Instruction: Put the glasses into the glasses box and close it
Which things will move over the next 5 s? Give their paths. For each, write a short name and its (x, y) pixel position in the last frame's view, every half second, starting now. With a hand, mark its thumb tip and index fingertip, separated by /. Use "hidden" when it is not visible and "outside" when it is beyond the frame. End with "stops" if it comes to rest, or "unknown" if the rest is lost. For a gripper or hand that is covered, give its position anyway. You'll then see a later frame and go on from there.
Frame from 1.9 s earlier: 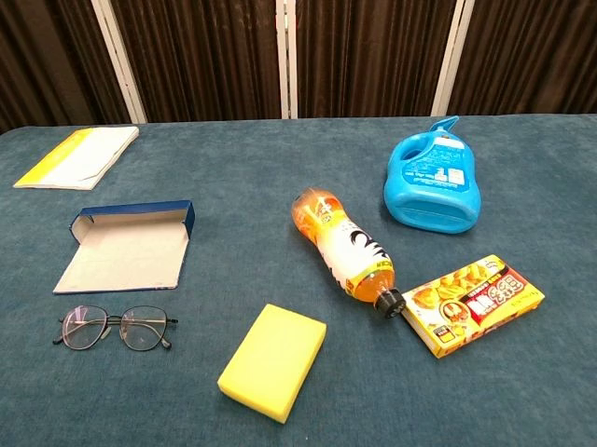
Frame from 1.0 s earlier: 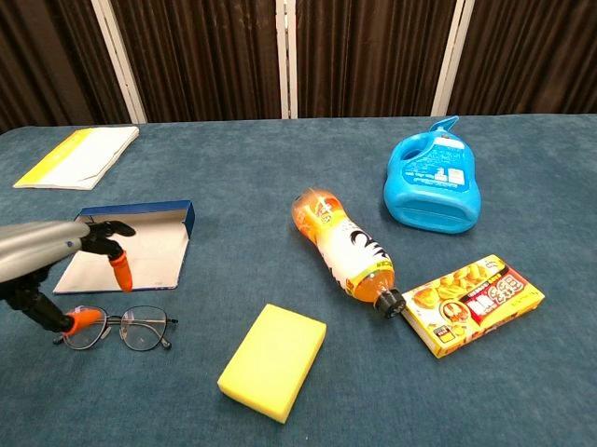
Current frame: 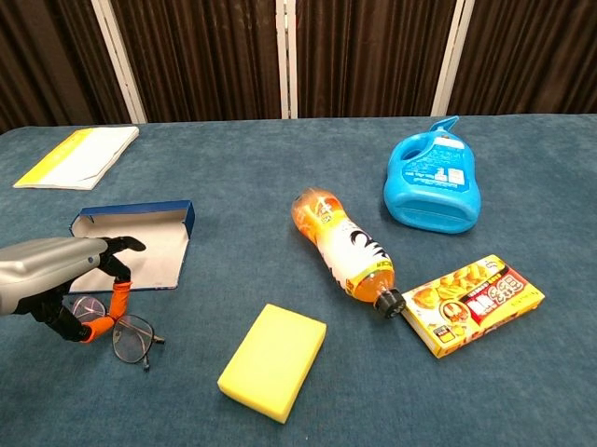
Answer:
black wire-frame glasses: (112, 328) (111, 265) (104, 226) (118, 226) (127, 234) stops
robot hand with orange fingertips: (113, 320)/(116, 318) (107, 260)/(110, 258) (100, 221)/(102, 218) (116, 222)/(118, 220) (126, 229)/(134, 218) (118, 229)/(140, 164) (103, 268)/(126, 217) (105, 289)/(123, 254) (111, 292)/(126, 260) stops

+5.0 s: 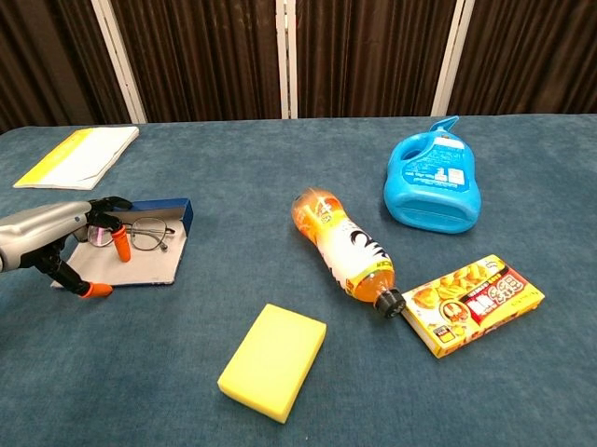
black wire-frame glasses: (126, 233) (131, 224) (131, 223) (127, 235) (116, 246) (104, 264) hidden hidden hidden hidden hidden
dark blue glasses box: (123, 243) (130, 223) (132, 223) (127, 240) (108, 244) (102, 261) (108, 259) (110, 263) (110, 264) (109, 266) (104, 268)
robot hand with orange fingertips: (112, 290)/(126, 261) (108, 248)/(124, 244) (112, 242)/(126, 237) (104, 237)/(113, 232) (74, 232)/(85, 230) (76, 245)/(85, 243) (96, 241)/(105, 237) (92, 253)/(130, 186) (85, 274)/(143, 188) (89, 286)/(133, 238) (95, 288)/(123, 250)

